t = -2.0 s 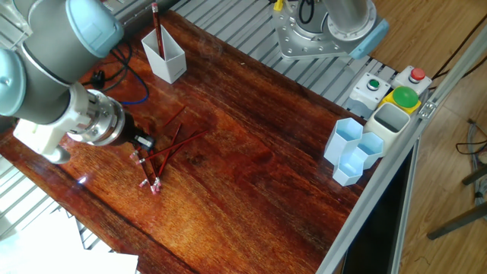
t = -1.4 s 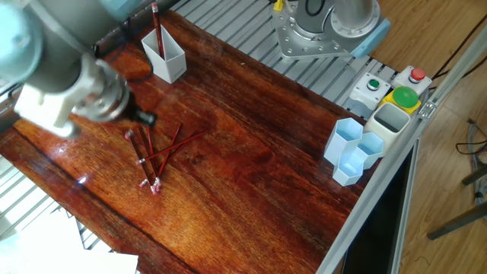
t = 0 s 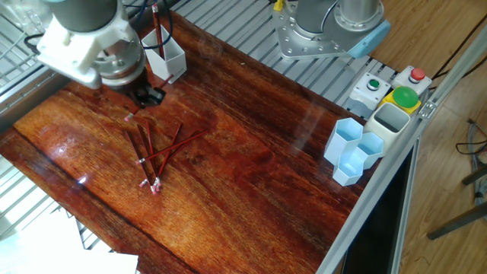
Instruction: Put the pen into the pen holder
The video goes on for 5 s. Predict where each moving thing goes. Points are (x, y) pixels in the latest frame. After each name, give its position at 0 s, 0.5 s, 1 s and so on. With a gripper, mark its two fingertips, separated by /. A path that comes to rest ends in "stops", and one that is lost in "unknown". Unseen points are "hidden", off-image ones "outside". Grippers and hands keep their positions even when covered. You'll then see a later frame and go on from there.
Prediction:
red pencil with eraser: (149, 97) (139, 81) (129, 70) (126, 73) (126, 72) (127, 58) (125, 48) (130, 44) (126, 43) (125, 41) (128, 37)
gripper: (143, 103)/(143, 102) (134, 83)/(133, 83) (125, 72)/(125, 72) (122, 77)/(121, 77) (120, 75)/(120, 75) (123, 55)/(123, 55) (122, 47)/(121, 47) (126, 44)/(125, 44) (122, 43)/(122, 43) (121, 38)/(120, 38) (124, 33)/(123, 32)

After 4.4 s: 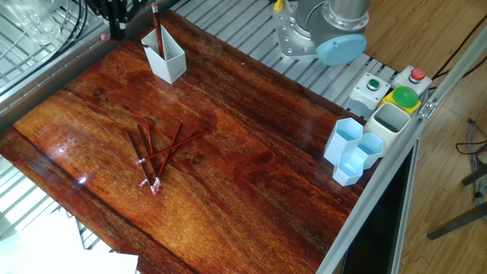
red pencil with eraser: (125, 42) (127, 37) (135, 33) (134, 26) (134, 21) (133, 26) (132, 31) (131, 34) (130, 35) (131, 36) (167, 80)
gripper: (121, 39)/(120, 38) (123, 33)/(123, 33) (130, 31)/(129, 31) (134, 20)/(134, 20) (130, 16)/(129, 16) (129, 21)/(129, 21) (129, 27)/(129, 27) (127, 30)/(126, 30) (127, 32)/(126, 32) (130, 34)/(126, 33) (141, 35)/(128, 31)

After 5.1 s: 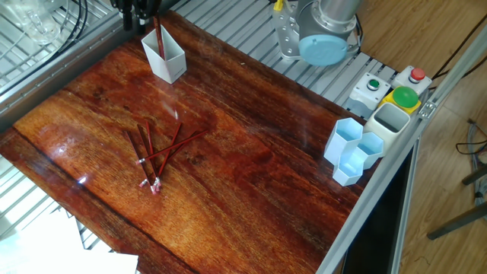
red pencil with eraser: (177, 91) (218, 103) stops
gripper: (142, 34)/(130, 30) (144, 30)/(131, 26) (159, 38)/(149, 34) (180, 67)/(172, 64) (185, 70)/(171, 66) (197, 65)/(181, 61) (208, 84)/(193, 78) (201, 89)/(189, 84) (205, 90)/(189, 85) (210, 104)/(196, 98) (211, 115)/(199, 110)

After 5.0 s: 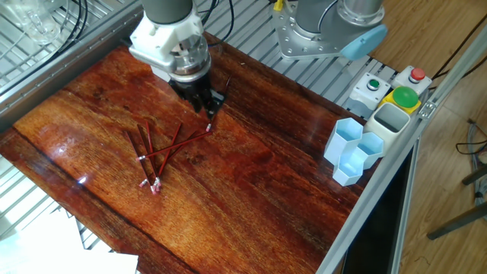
red pencil with eraser: (220, 104) (220, 104) (220, 104) (221, 104) (221, 104) (221, 104) (212, 94) (198, 73) (193, 61) (201, 82) (195, 91)
gripper: (211, 115)/(199, 109) (209, 113)/(198, 108) (218, 107)/(205, 103) (222, 120)/(211, 116) (224, 113)/(213, 109) (220, 116)/(213, 113) (210, 106)/(210, 106) (195, 84)/(194, 84) (186, 68)/(185, 68) (197, 88)/(196, 88) (190, 96)/(189, 95)

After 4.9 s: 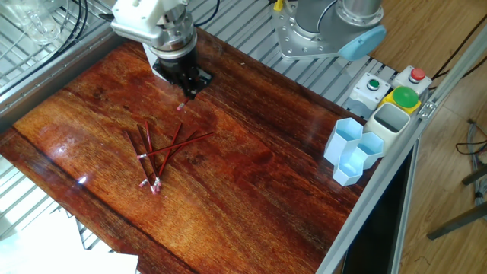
red pencil with eraser: (196, 90) (193, 94) (191, 97) (178, 76) (166, 55) (155, 38) (147, 31) (139, 21) (136, 16) (143, 22) (152, 29)
gripper: (191, 95)/(191, 95) (187, 99)/(186, 99) (185, 99)/(185, 99) (187, 105)/(187, 105) (174, 71)/(174, 71) (155, 47)/(154, 47) (144, 33)/(143, 33) (137, 25)/(137, 25) (131, 11)/(130, 11) (142, 22)/(141, 22) (152, 28)/(151, 28)

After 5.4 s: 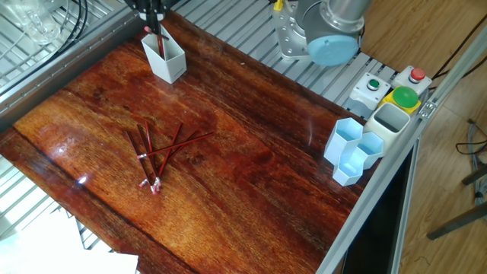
gripper: (156, 32)/(156, 32) (156, 36)/(156, 36) (154, 41)/(154, 41) (155, 37)/(154, 37) (157, 34)/(156, 33) (153, 31)/(152, 31) (152, 31)/(152, 31) (151, 34)/(151, 34) (151, 36)/(150, 36) stops

